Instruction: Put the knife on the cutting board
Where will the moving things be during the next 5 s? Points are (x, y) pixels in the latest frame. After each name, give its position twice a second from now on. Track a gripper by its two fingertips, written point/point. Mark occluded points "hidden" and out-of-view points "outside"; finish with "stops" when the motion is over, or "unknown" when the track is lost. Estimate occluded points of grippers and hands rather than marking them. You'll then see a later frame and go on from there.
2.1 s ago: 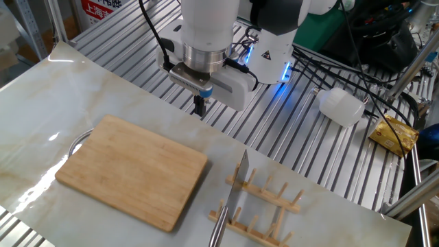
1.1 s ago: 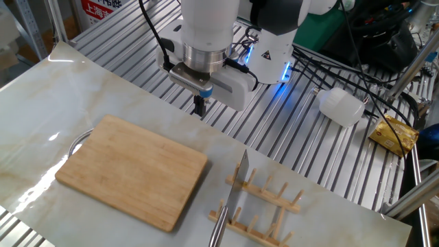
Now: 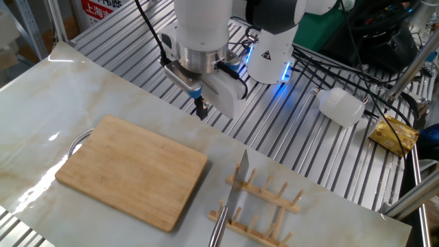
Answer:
gripper: (202, 117)/(202, 117) (201, 122)/(201, 122) (199, 129)/(199, 129) (199, 130)/(199, 130) (201, 131)/(201, 131) (205, 139)/(205, 139) (212, 159)/(212, 159) (217, 178)/(217, 178) (220, 184)/(220, 184) stops

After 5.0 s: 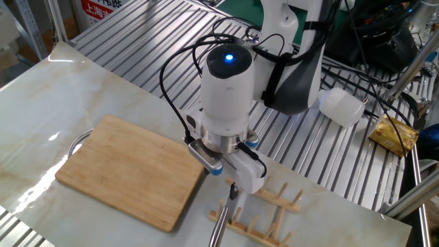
gripper: (220, 184)/(220, 184) (209, 175)/(233, 197) (217, 180)/(242, 202) (216, 185)/(242, 206) (214, 188)/(240, 208) (214, 188)/(240, 208) (214, 186)/(240, 205) (214, 186)/(240, 205) (214, 186)/(240, 205) (214, 185)/(239, 205) (221, 185)/(247, 205)

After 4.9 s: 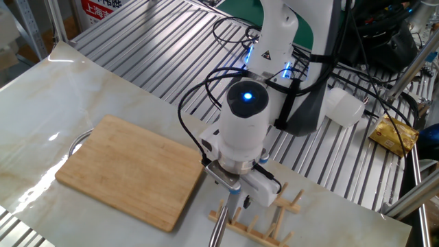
steel cleaver knife: (231, 197) (231, 197) (231, 197) (231, 197) (231, 197) (231, 199) (231, 199) (231, 199) (232, 195) (230, 188) (224, 181)
gripper: (220, 185)/(246, 205) (221, 186)/(248, 204) (219, 188)/(248, 202) (218, 189)/(249, 201) (218, 189)/(249, 201) (218, 189)/(249, 201) (218, 189)/(249, 201) (235, 195)/(236, 195) (238, 193)/(239, 193) (239, 185)/(240, 185) (235, 174)/(236, 174)

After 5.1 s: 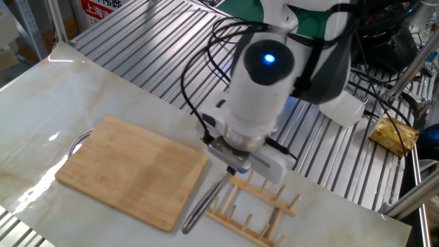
steel cleaver knife: (223, 180) (202, 177) (183, 182) (169, 186) (161, 192) (158, 195) (155, 198) (152, 201) (149, 201) (148, 202) (148, 207)
gripper: (230, 171)/(230, 171) (211, 167)/(211, 168) (191, 172)/(192, 172) (176, 175)/(177, 175) (170, 182)/(171, 182) (167, 192)/(167, 193) (163, 196)/(164, 196) (163, 196)/(164, 196) (163, 196)/(164, 196) (154, 192)/(174, 201) (145, 194)/(174, 207)

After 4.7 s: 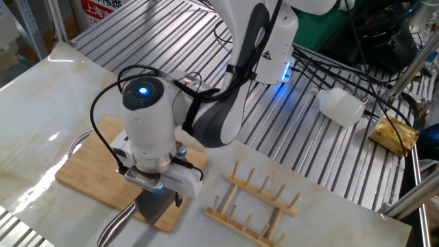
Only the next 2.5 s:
steel cleaver knife: (147, 202) (149, 211) stops
gripper: (149, 191)/(178, 204) (142, 198)/(171, 212) (142, 197)/(171, 211) (146, 186)/(175, 200) (149, 178)/(179, 193) (152, 171)/(183, 186)

